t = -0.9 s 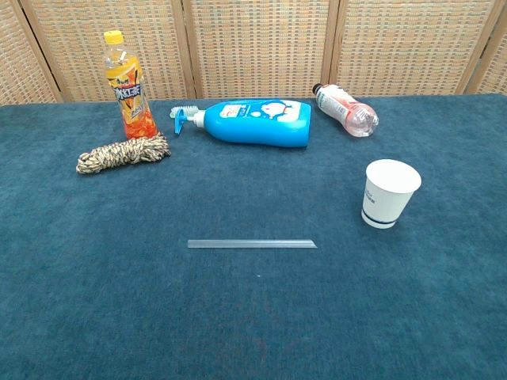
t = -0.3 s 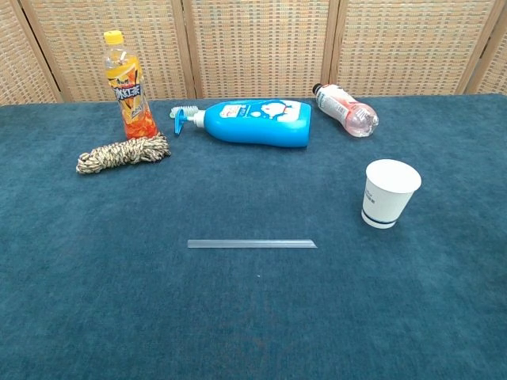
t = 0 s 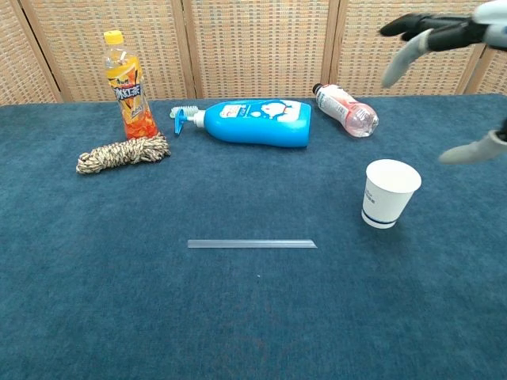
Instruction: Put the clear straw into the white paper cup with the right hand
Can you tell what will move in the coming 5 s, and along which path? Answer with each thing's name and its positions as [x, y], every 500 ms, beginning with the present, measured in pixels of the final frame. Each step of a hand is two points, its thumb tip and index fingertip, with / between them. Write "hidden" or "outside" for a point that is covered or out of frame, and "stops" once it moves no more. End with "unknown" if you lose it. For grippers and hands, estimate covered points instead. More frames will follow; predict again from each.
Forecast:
clear plastic straw: [252, 244] [252, 244] [252, 244] [252, 244] [252, 244] [252, 251] [217, 214] [244, 113] [307, 85] [350, 112] [352, 124]
right robot hand: [440, 158]/[385, 85] [325, 201]/[299, 162] [269, 253]/[253, 226] [257, 250]/[247, 227] [248, 253]/[242, 234] [246, 259]/[246, 247] [214, 221]/[216, 211] [240, 119]/[244, 111] [301, 90]/[306, 82] [344, 115]/[349, 106] [344, 125]/[349, 118]

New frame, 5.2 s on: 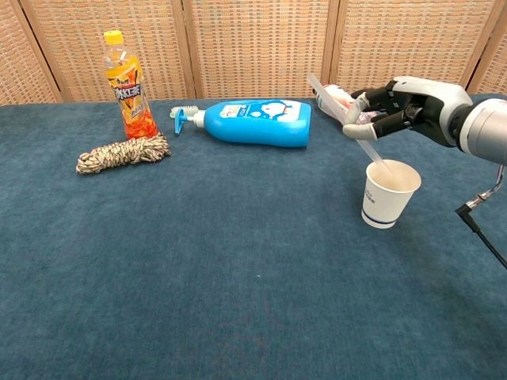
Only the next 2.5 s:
clear plastic straw: [353, 129] [358, 142] [359, 149] [357, 153] [356, 159] [356, 158]
right robot hand: [345, 130]/[349, 123] [350, 142]/[354, 135] [352, 150]/[355, 143] [353, 150]/[349, 138] [375, 151]/[358, 108] [406, 151]/[379, 71]

